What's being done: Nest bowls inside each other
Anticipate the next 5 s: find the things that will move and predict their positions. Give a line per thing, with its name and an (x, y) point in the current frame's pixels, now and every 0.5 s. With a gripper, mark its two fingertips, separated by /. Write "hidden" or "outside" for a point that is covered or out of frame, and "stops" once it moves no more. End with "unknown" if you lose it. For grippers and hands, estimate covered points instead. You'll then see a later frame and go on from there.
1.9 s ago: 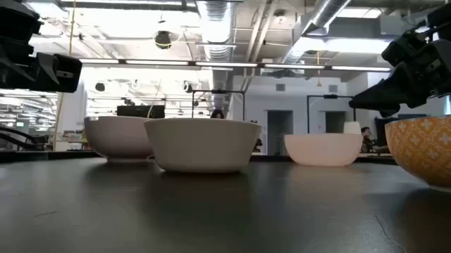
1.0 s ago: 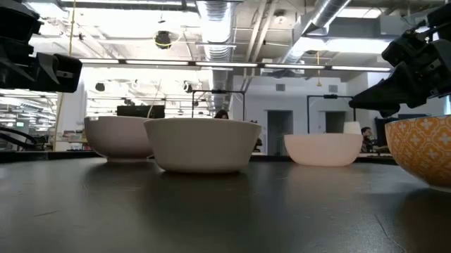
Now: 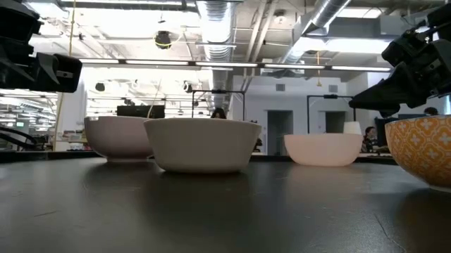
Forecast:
light pink bowl: (323, 150) (323, 150) (323, 150) (323, 150) (323, 150) (323, 150) (322, 150) (319, 149) (293, 141) (230, 120) (168, 100)
left gripper: (59, 84)/(35, 82) (59, 84)/(35, 82) (98, 46)/(104, 60) (114, 58)/(111, 70) (123, 62)/(117, 71) (131, 66)/(124, 72) (135, 71)/(126, 76) (136, 76)/(124, 83) (130, 76)/(117, 83) (115, 69)/(102, 74) (100, 61)/(87, 65)
right gripper: (349, 103)/(350, 106) (349, 103)/(350, 106) (349, 103)/(350, 106) (345, 66)/(342, 77) (339, 83)/(343, 91) (334, 101)/(344, 106) (333, 117)/(345, 121) (336, 134)/(347, 137) (315, 137)/(324, 140) (255, 120)/(262, 125) (196, 104)/(201, 109)

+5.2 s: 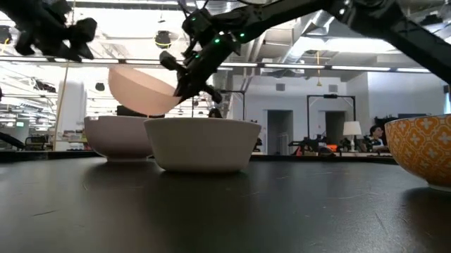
light pink bowl: (143, 91) (139, 105) (135, 118) (133, 126) (133, 126) (133, 126) (127, 126) stops
left gripper: (94, 58)/(81, 61) (92, 55)/(80, 58) (91, 51)/(79, 54) (90, 50)/(78, 53) (90, 51)/(78, 54) (90, 53)/(78, 56) (89, 53)/(78, 56) (94, 65)/(83, 69) (104, 96)/(95, 100) (101, 110)/(92, 114) (112, 96)/(103, 103)
right gripper: (173, 97)/(176, 103) (164, 102)/(173, 109) (155, 108)/(169, 114) (151, 110)/(166, 116) (153, 107)/(162, 111) (155, 104)/(159, 107) (163, 107)/(165, 109) (154, 94)/(157, 97) (150, 68)/(154, 72) (169, 48)/(172, 51) (204, 64)/(207, 67)

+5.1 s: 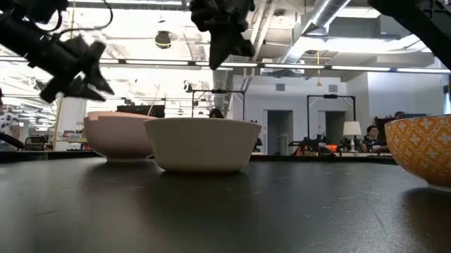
white bowl: (202, 145) (203, 143) (204, 139) (207, 142) (210, 144) (198, 130) (178, 105) (158, 80) (146, 74) (142, 81) (137, 87)
left gripper: (114, 93)/(106, 100) (128, 70)/(122, 79) (128, 71)/(121, 79) (128, 71)/(121, 80) (128, 71)/(121, 80) (126, 66)/(120, 76) (124, 56)/(118, 68) (122, 47)/(116, 61) (121, 41)/(114, 53) (120, 37)/(113, 45) (120, 38)/(113, 45)
right gripper: (211, 67)/(214, 70) (221, 90)/(226, 91) (220, 128)/(228, 129) (218, 131)/(227, 132) (215, 134)/(227, 135) (207, 122)/(218, 124) (196, 100)/(204, 104) (185, 79)/(191, 84) (176, 77)/(181, 83) (170, 87)/(173, 93) (165, 92)/(168, 99)

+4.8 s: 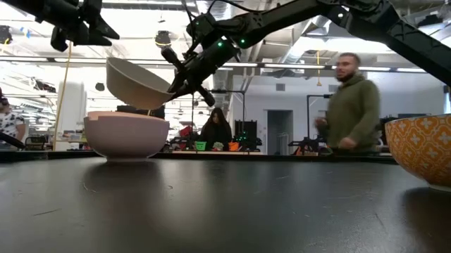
white bowl: (139, 85) (134, 97) (127, 129) stops
orange patterned bowl: (443, 152) (443, 152) (443, 152) (443, 152) (443, 152) (443, 152) (443, 152) (443, 152) (443, 152) (440, 152) (428, 151)
left gripper: (119, 38)/(112, 44) (121, 39)/(114, 46) (123, 42)/(116, 49) (130, 42)/(126, 53) (129, 46)/(119, 56) (92, 40)/(76, 47) (61, 45)/(55, 51) (81, 51)/(77, 57) (148, 54)/(145, 56) (181, 39)/(177, 41) (185, 31)/(182, 35)
right gripper: (166, 92)/(169, 98) (162, 93)/(167, 101) (157, 89)/(168, 100) (176, 60)/(187, 78) (225, 34)/(234, 48) (260, 30)/(264, 39) (288, 42)/(290, 45) (351, 61)/(355, 62) (421, 86)/(425, 87) (448, 115)/(450, 119) (434, 131)/(445, 133)

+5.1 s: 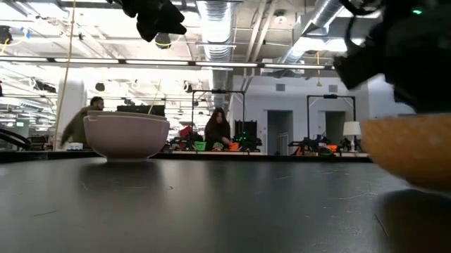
orange patterned bowl: (426, 151) (289, 84) (240, 100) (228, 93) (221, 93) (207, 98) (205, 85) (197, 63) (161, 76) hidden hidden
left gripper: (186, 30)/(183, 34) (198, 35)/(190, 51) (216, 58)/(208, 74) (210, 74)/(199, 87) (207, 77)/(195, 91) (187, 91)/(179, 96) (187, 78)/(180, 84) (178, 56)/(173, 61) (147, 70)/(142, 72) (134, 89)/(129, 90) (127, 108)/(121, 108)
right gripper: (431, 134)/(444, 136) (314, 76)/(323, 82) (265, 97)/(271, 103) (253, 93)/(258, 99) (247, 91)/(252, 98) (230, 86)/(238, 94) (222, 69)/(235, 88) (232, 37)/(246, 57) (247, 25)/(260, 45) (252, 22)/(263, 36) (256, 19)/(263, 26)

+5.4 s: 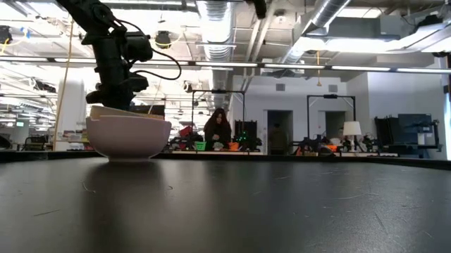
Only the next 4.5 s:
left gripper: (121, 122)/(115, 122) (120, 122)/(114, 122) (119, 123)/(112, 123) (123, 122)/(113, 122) (124, 121)/(114, 121) (121, 106)/(109, 106) (85, 62)/(61, 62) (73, 35)/(58, 38) (68, 41)/(63, 48) (58, 73)/(48, 80)
right gripper: (259, 17)/(263, 18) (254, 13)/(258, 13) (254, 14)/(258, 14) (250, 6)/(254, 7) (250, 6)/(254, 7) (251, 8)/(255, 9) (254, 13)/(259, 14) stops

